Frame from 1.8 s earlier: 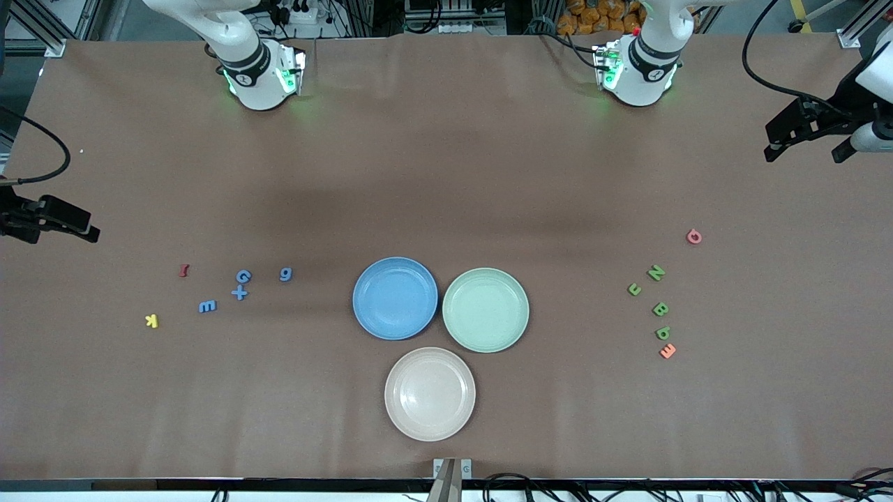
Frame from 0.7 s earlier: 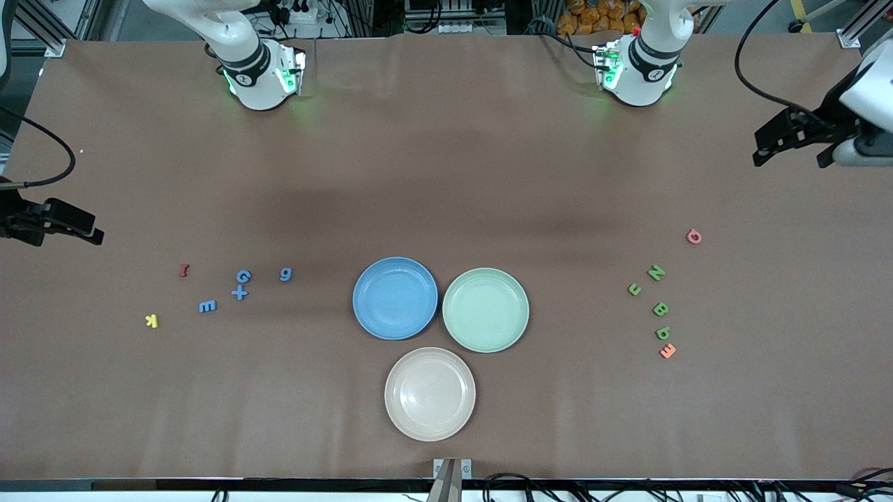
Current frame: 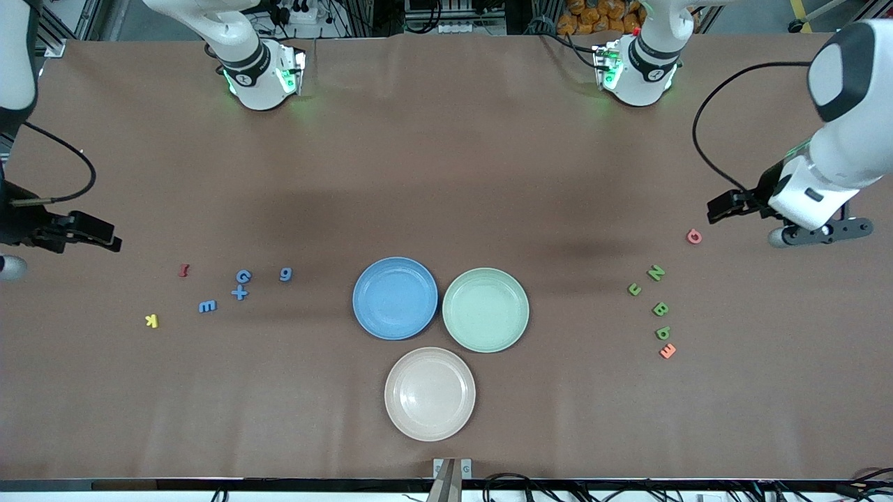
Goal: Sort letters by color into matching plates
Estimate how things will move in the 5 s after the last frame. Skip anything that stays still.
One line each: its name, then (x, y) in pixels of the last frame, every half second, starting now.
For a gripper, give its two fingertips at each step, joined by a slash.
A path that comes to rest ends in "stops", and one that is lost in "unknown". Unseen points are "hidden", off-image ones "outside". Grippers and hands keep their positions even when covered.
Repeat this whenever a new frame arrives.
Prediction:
robot's left gripper: (713, 218)/(760, 213) (689, 247)/(728, 232) (680, 268)/(713, 247) (661, 277)/(686, 251) (657, 285)/(684, 262) (654, 310)/(678, 285) (651, 323)/(672, 296) (649, 322)/(670, 295) (651, 321)/(668, 298) (656, 317)/(664, 306) (644, 325)/(651, 314)
robot's right gripper: (66, 247)/(117, 246) (135, 262)/(179, 267) (210, 268)/(248, 273) (243, 276)/(278, 280) (252, 279)/(287, 281) (259, 274)/(293, 275) (266, 273)/(295, 272) (273, 273)/(292, 272) (275, 273)/(292, 272) stops

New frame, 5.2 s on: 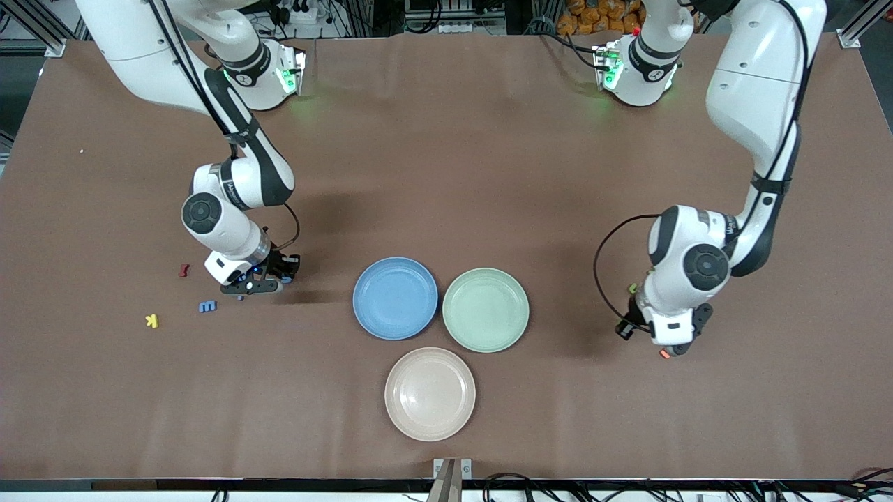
blue letter g: (286, 278) (286, 283) (336, 282) (371, 285) (391, 289) stops
robot's left gripper: (622, 329)/(630, 318) (560, 330)/(567, 318) (507, 310)/(514, 298) (492, 308)/(500, 296) (490, 316)/(511, 293) (562, 336)/(587, 309) (599, 337)/(614, 303) (648, 345)/(645, 305) (663, 344)/(651, 307) (661, 347)/(649, 311) (673, 352)/(660, 316)
robot's right gripper: (281, 275)/(291, 274) (279, 280)/(290, 280) (335, 277)/(345, 276) (379, 277)/(389, 276) (378, 285)/(396, 284) (338, 299)/(374, 293) (258, 305)/(294, 301) (207, 304)/(241, 311) (177, 300)/(211, 311) (175, 299)/(205, 315) (183, 296)/(202, 324)

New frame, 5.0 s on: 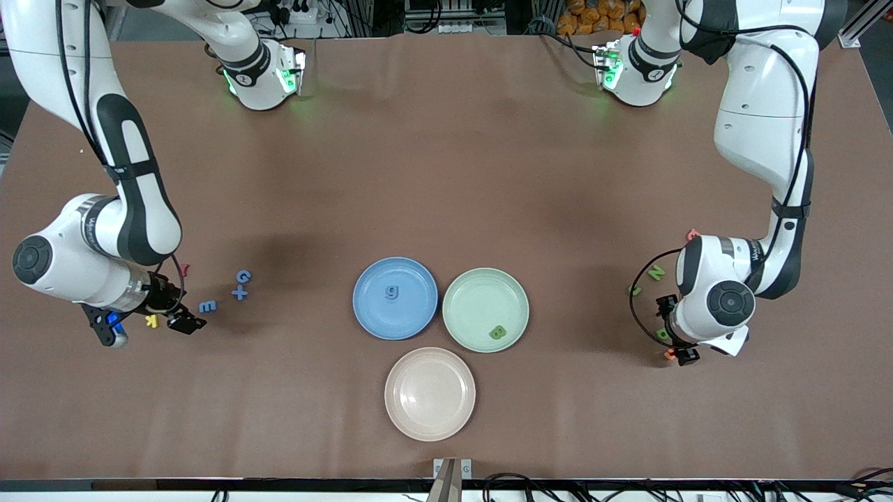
robot's right gripper: (183, 296)/(202, 323) (173, 292)/(189, 321) (174, 293)/(179, 328) (187, 296)/(188, 331) (196, 292)/(198, 326) (202, 293)/(204, 325) (208, 306)/(209, 319) (208, 307)/(210, 317) (209, 308)/(215, 315) (214, 321)/(223, 325) (283, 325)/(293, 326)

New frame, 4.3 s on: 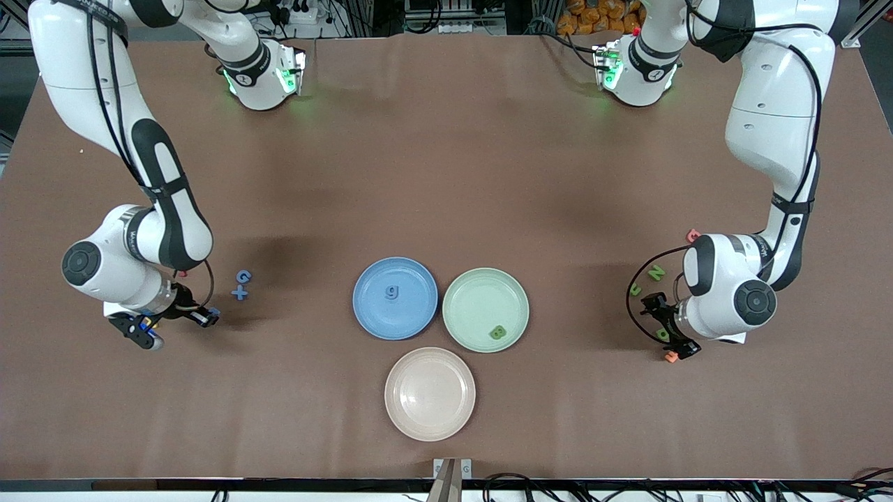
blue letter m: (212, 314) hidden hidden hidden hidden (399, 310) stops
robot's left gripper: (666, 346)/(644, 314) (668, 346)/(646, 314) (676, 351)/(652, 319) (676, 357)/(652, 325) (676, 357)/(651, 326) (675, 356)/(651, 324) (674, 354)/(650, 323) (672, 352)/(649, 321) (671, 350)/(651, 326) (667, 343)/(659, 335) (659, 345)/(651, 336)
robot's right gripper: (207, 314)/(214, 320) (248, 329)/(257, 331) (323, 315)/(334, 315) (378, 300)/(389, 298) (368, 305)/(399, 299) (311, 324)/(348, 315) (251, 336)/(287, 319) (234, 329)/(264, 305) (219, 321)/(246, 295) (220, 315)/(247, 291) (220, 312)/(248, 289)

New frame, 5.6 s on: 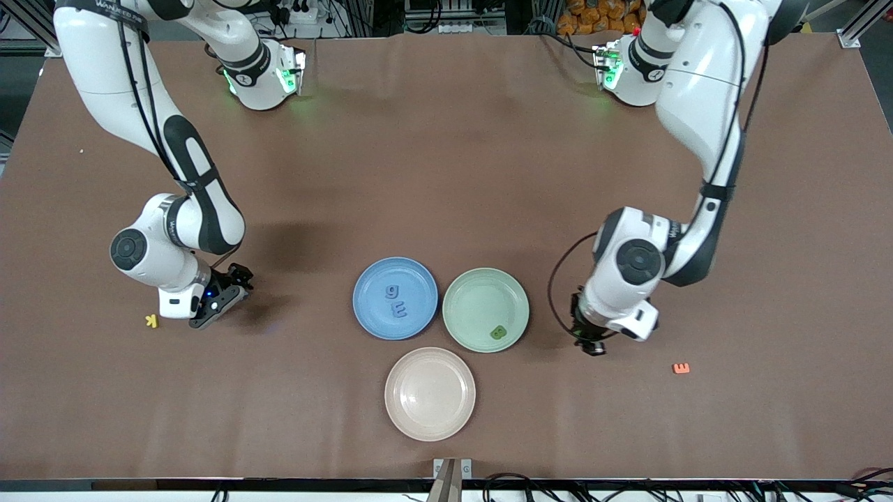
blue letter x: hidden hidden hidden hidden hidden hidden (255, 303) (269, 304) (313, 301) (368, 288) (398, 283)
robot's left gripper: (580, 343)/(576, 332) (511, 330)/(510, 319) (475, 320)/(479, 309) (483, 324)/(500, 298) (518, 329)/(538, 302) (563, 318)/(590, 291) (595, 292)/(625, 270) (608, 288)/(638, 267) (621, 297)/(649, 278) (615, 297)/(642, 278) (617, 302)/(642, 283)
robot's right gripper: (221, 310)/(249, 286) (224, 306)/(249, 285) (234, 301)/(249, 288) (238, 299)/(249, 290) (240, 299)/(250, 290) (241, 304)/(252, 295) (245, 305)/(255, 297) (260, 309)/(270, 302) (310, 307)/(320, 300) (364, 291)/(375, 285) (389, 286)/(399, 280)

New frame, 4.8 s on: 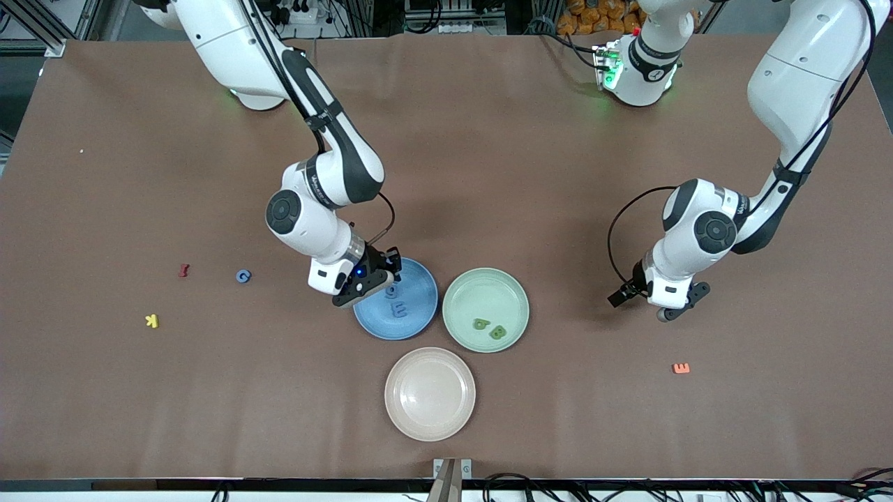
blue letter x: (396, 280) (402, 290) (407, 299) (412, 307) stops
robot's left gripper: (614, 302)/(640, 282) (622, 303)/(648, 283) (620, 303)/(643, 281) (621, 304)/(642, 281) (628, 301)/(635, 292) (628, 303)/(634, 295) (601, 311)/(608, 304) (554, 311)/(561, 303) (524, 304)/(531, 297) (499, 302)/(516, 285) (530, 310)/(553, 284)
robot's right gripper: (387, 284)/(398, 278) (388, 291)/(404, 283) (374, 297)/(406, 281) (316, 319)/(349, 301) (238, 315)/(272, 297) (213, 296)/(247, 287) (215, 280)/(248, 282) (221, 272)/(253, 277) (229, 272)/(253, 275) (237, 275)/(250, 276) (245, 277)/(257, 279)

